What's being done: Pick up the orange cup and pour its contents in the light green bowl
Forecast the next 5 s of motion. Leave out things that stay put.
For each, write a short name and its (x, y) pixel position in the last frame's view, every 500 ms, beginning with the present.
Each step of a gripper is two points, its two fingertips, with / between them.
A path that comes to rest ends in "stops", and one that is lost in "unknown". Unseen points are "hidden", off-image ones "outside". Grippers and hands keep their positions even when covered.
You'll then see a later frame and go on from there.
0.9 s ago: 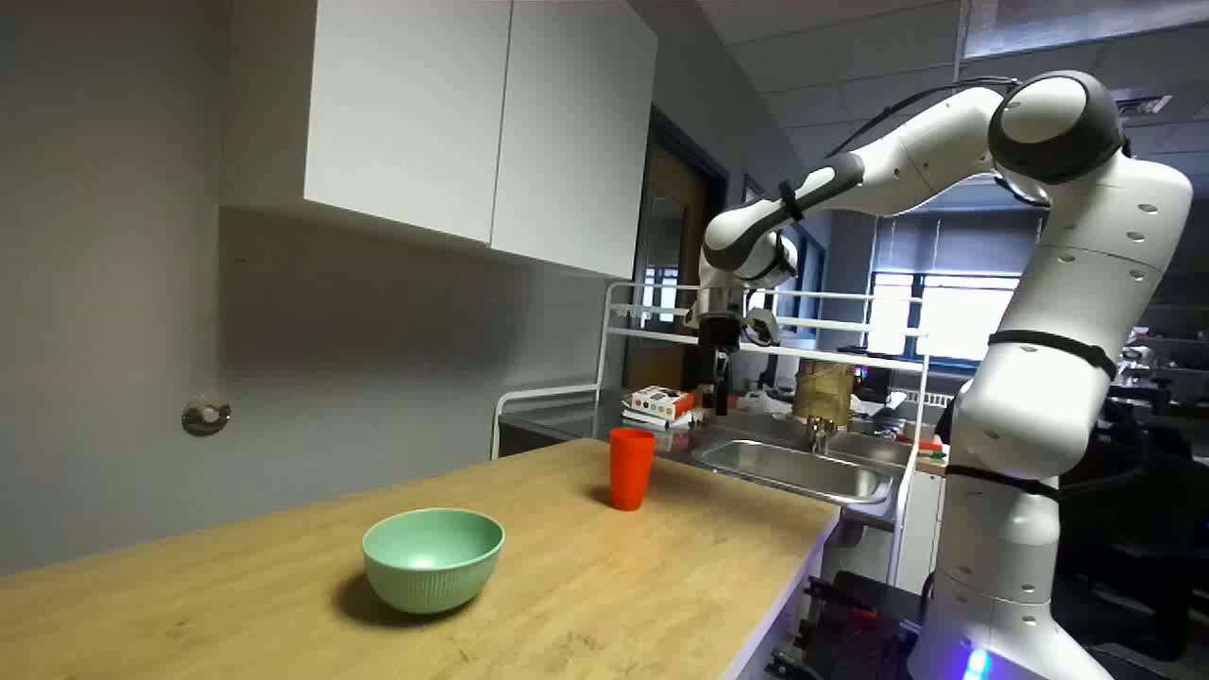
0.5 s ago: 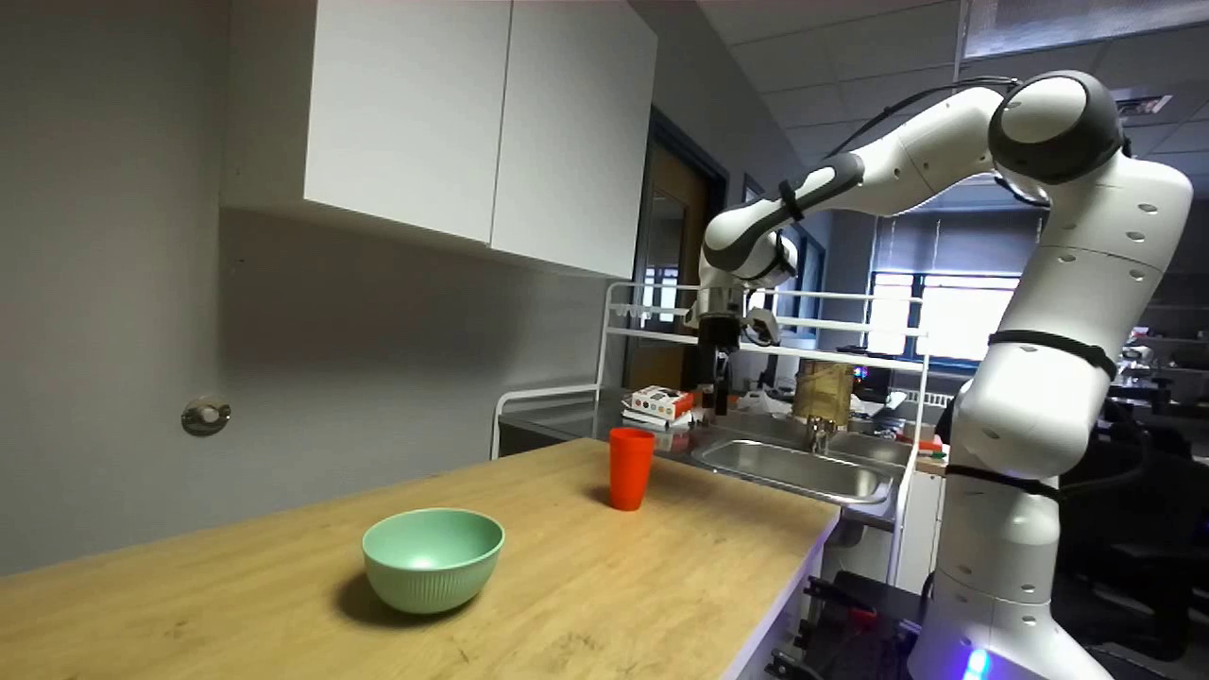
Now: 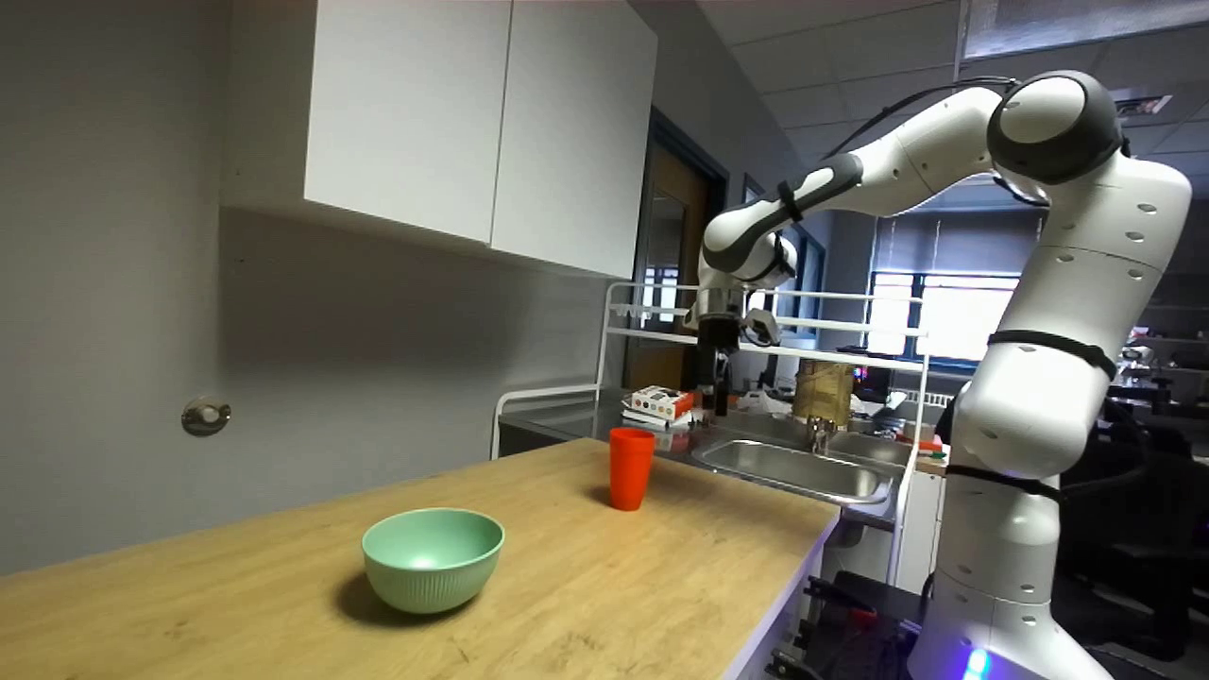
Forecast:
orange cup: (631, 468) (631, 468) (631, 468) (631, 468) (636, 468) (629, 468) (614, 459) (593, 453) (570, 452) (545, 452) (509, 456)
gripper: (720, 416)/(709, 410) (698, 419)/(683, 414) (677, 424)/(657, 422) (671, 444)/(649, 441) (657, 456)/(646, 455) (642, 454)/(641, 454) (630, 444)/(629, 445) (604, 425)/(603, 425) (578, 414)/(577, 415) (555, 422)/(555, 424) (523, 431)/(522, 433)

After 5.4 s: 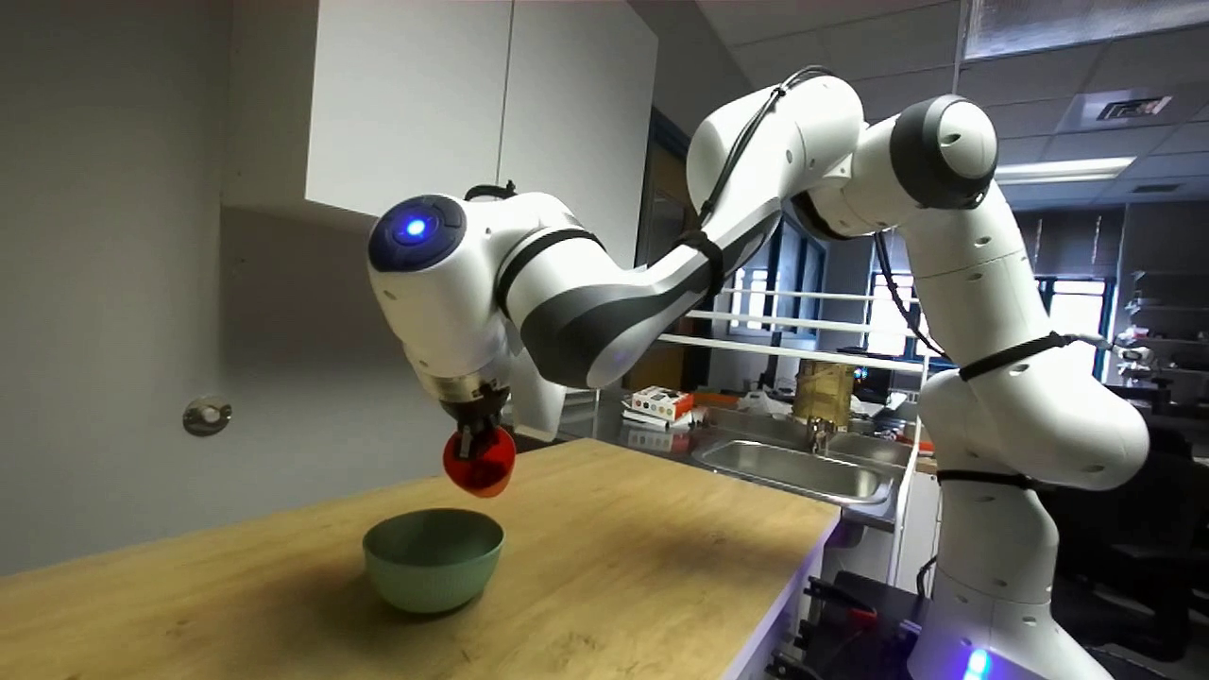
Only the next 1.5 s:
gripper: (492, 429)/(492, 432) (481, 430)/(480, 433) (476, 396)/(475, 398) (477, 372)/(476, 374)

